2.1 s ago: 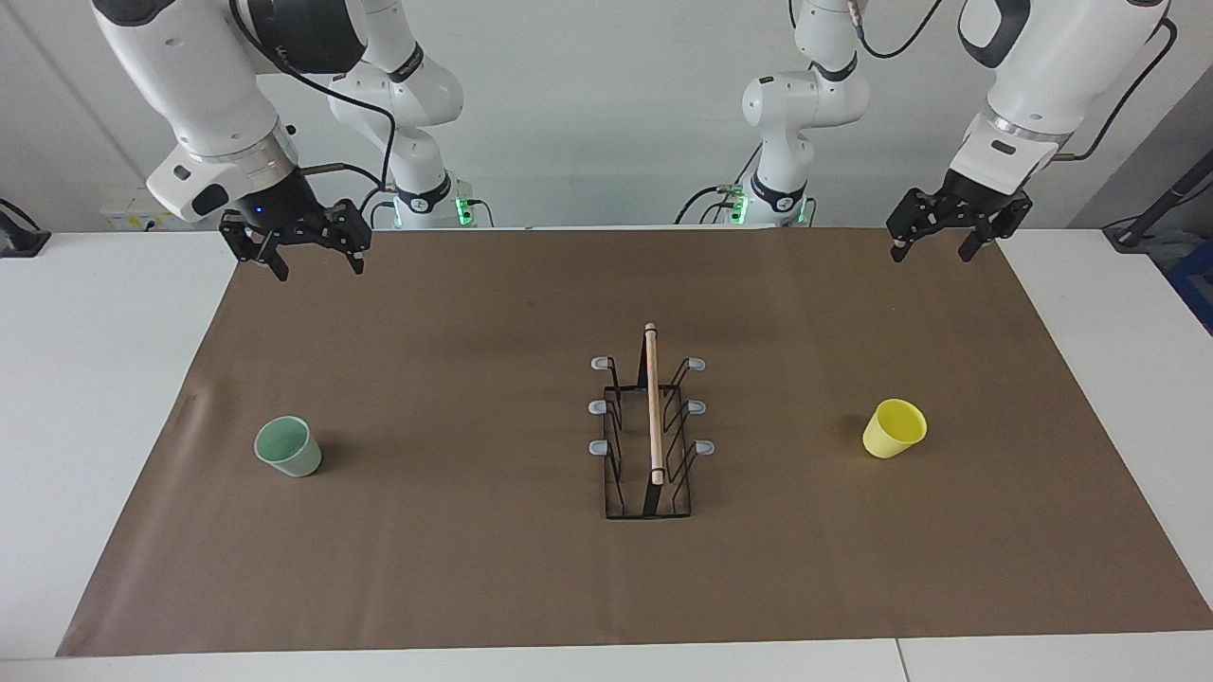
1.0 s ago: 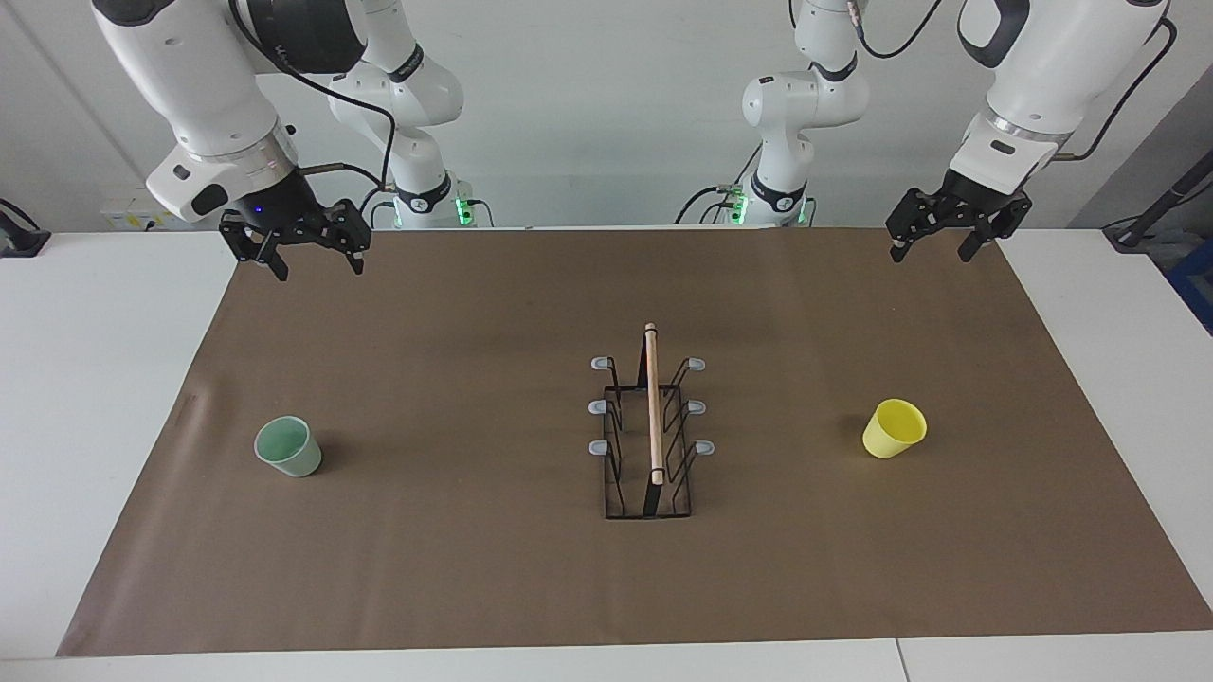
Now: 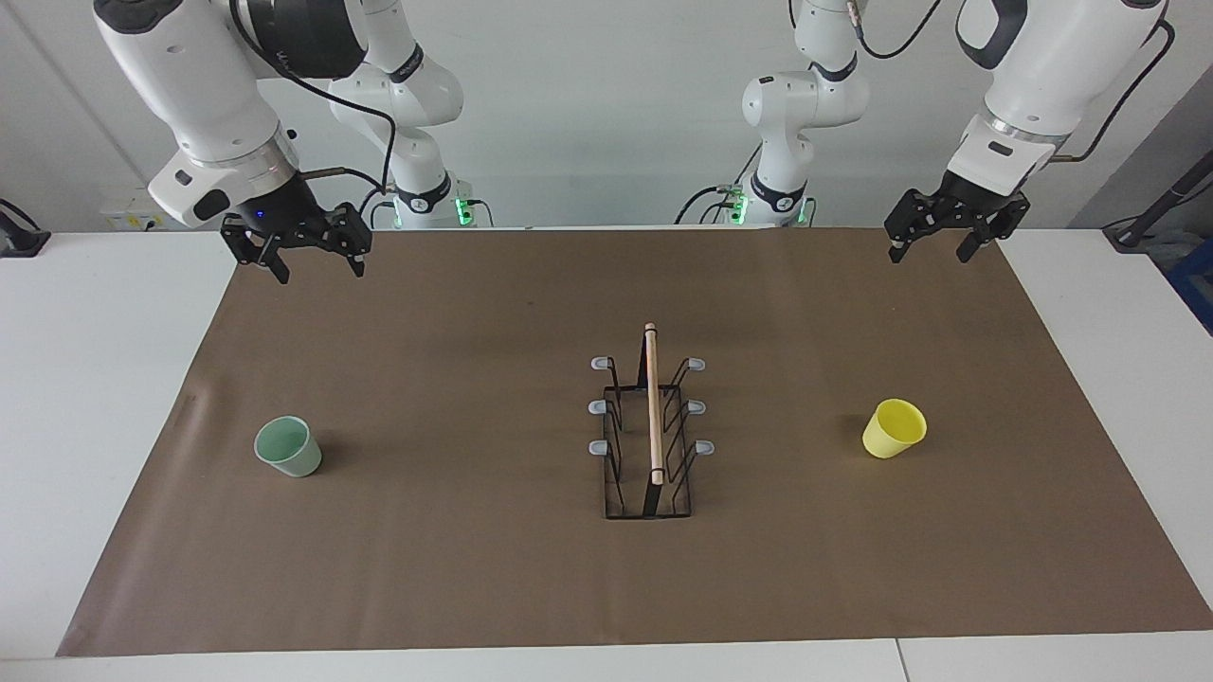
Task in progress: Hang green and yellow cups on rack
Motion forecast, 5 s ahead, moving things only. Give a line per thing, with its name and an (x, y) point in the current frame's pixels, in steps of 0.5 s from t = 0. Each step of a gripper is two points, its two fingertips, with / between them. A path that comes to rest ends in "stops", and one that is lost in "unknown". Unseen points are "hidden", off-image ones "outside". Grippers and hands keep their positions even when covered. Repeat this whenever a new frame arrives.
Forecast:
robot's left gripper: (897, 258)/(959, 257) (915, 272)/(976, 269) (949, 340)/(992, 327) (961, 396)/(955, 354) (991, 427)/(956, 380) (978, 424)/(934, 384) (945, 418)/(899, 384) (935, 427)/(887, 394) (931, 435)/(881, 404) (926, 442)/(876, 412) (921, 446)/(871, 416)
robot's right gripper: (289, 277)/(358, 271) (286, 277)/(356, 272) (284, 279)/(354, 273) (270, 294)/(344, 285) (235, 314)/(300, 284) (287, 379)/(316, 334) (315, 424)/(327, 378) (342, 453)/(344, 407) (337, 463)/(332, 419) (311, 468)/(303, 424) (292, 471)/(284, 429)

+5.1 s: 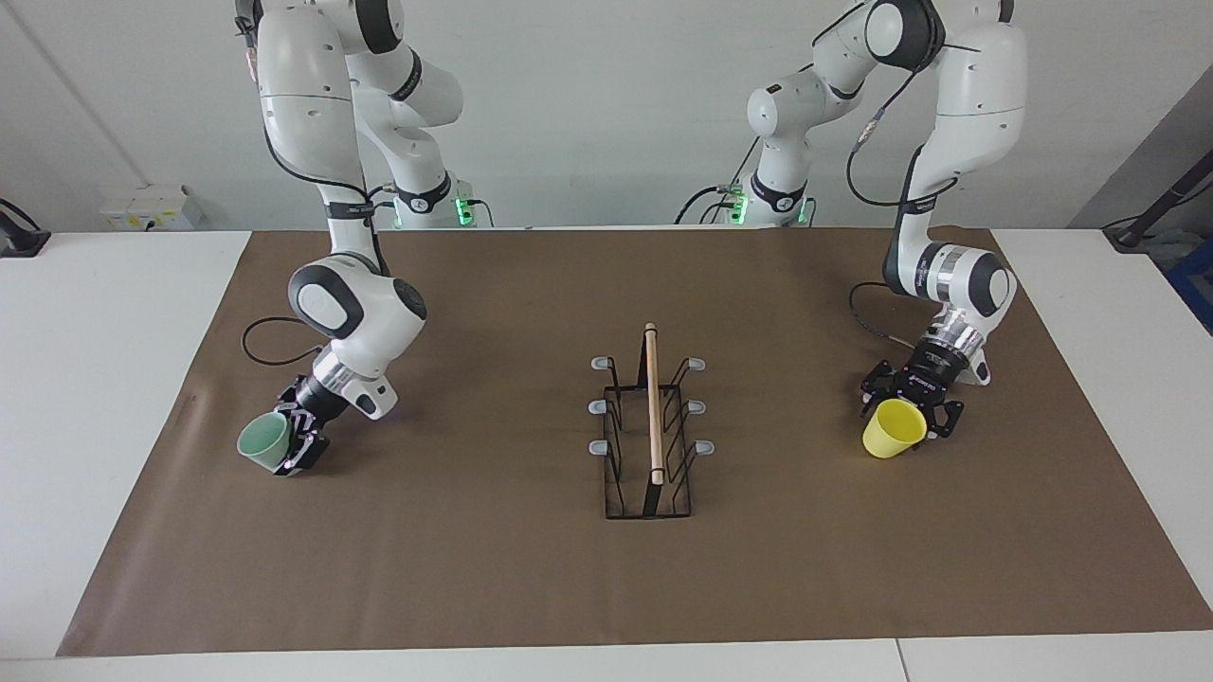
green cup: (269, 441) (260, 439) (273, 435) (313, 423) (401, 412) (468, 399) (533, 383) (585, 367) (587, 362) (610, 352) (609, 357)
yellow cup: (895, 428) (895, 428) (894, 428) (892, 427) (896, 428) (921, 426) (950, 422) (979, 409) (991, 396) (979, 388) (962, 390)
robot's left gripper: (918, 448)/(868, 418) (913, 452)/(863, 423) (912, 455)/(861, 426) (908, 458)/(858, 430) (905, 460)/(867, 440) (933, 463)/(894, 443) (963, 457)/(927, 432) (993, 444)/(965, 418) (1004, 433)/(987, 407) (987, 423)/(981, 398) (964, 425)/(965, 397)
robot's right gripper: (281, 472)/(272, 431) (270, 471)/(263, 442) (278, 467)/(277, 437) (310, 450)/(323, 420) (391, 439)/(413, 410) (468, 429)/(498, 398) (530, 413)/(564, 381) (578, 399)/(614, 368) (590, 391)/(623, 359) (613, 381)/(644, 349) (605, 383)/(635, 354)

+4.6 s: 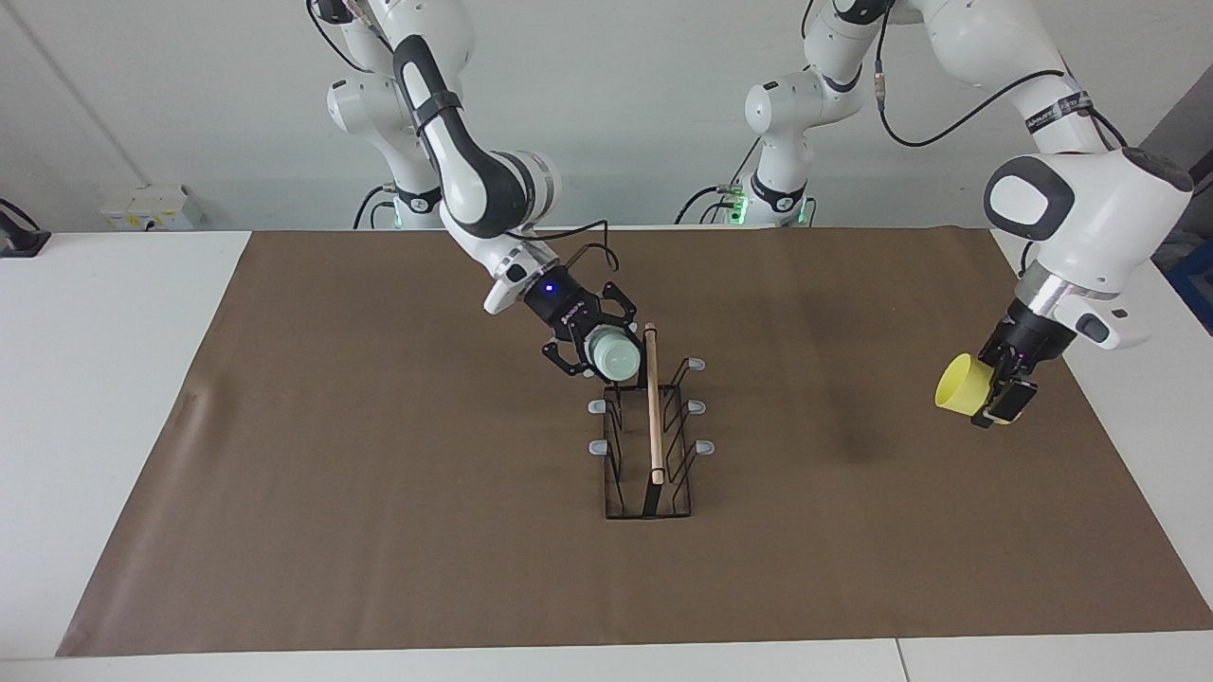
green cup: (612, 352) (609, 358) (614, 374) stops
yellow cup: (974, 388) (959, 390) (911, 371) (852, 347) (825, 338) (794, 335) (762, 335) (742, 340) (725, 342) (714, 341) (710, 343)
robot's left gripper: (981, 424)/(977, 397) (960, 425)/(963, 397) (911, 406)/(922, 375) (856, 377)/(871, 344) (833, 367)/(846, 333) (807, 366)/(817, 333) (765, 366)/(771, 335) (747, 364)/(751, 335) (739, 370)/(743, 341) (726, 368)/(731, 339) (721, 372)/(727, 343)
robot's right gripper: (612, 382)/(642, 350) (606, 382)/(635, 353) (597, 384)/(631, 350) (577, 384)/(618, 348) (537, 371)/(584, 339) (483, 392)/(534, 362) (468, 401)/(505, 366) (379, 389)/(409, 341) (312, 339)/(347, 288) (331, 306)/(376, 262) (340, 266)/(397, 237)

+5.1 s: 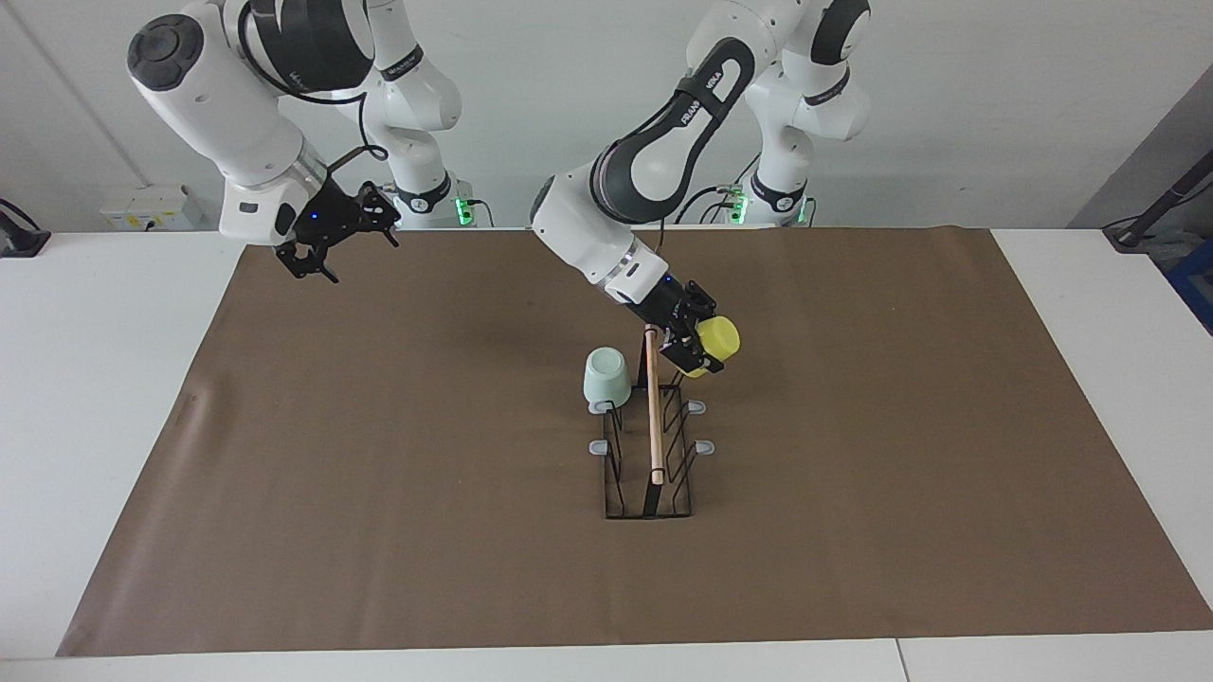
yellow cup: (709, 345) (692, 368) (689, 379) stops
robot's left gripper: (719, 374)/(725, 345) (712, 377)/(720, 341) (714, 377)/(722, 338) (753, 390)/(758, 347) (851, 387)/(852, 338) (914, 409)/(921, 357) (940, 410)/(963, 365) (923, 386)/(969, 358) (901, 312)/(963, 304) (896, 240)/(962, 241) (888, 238)/(950, 239)
robot's right gripper: (341, 263)/(399, 236) (340, 263)/(399, 236) (304, 271)/(372, 259) (302, 271)/(369, 262) (297, 274)/(365, 264) (298, 274)/(366, 264) (297, 275)/(365, 265) (294, 271)/(363, 261) (291, 258)/(360, 249) stops

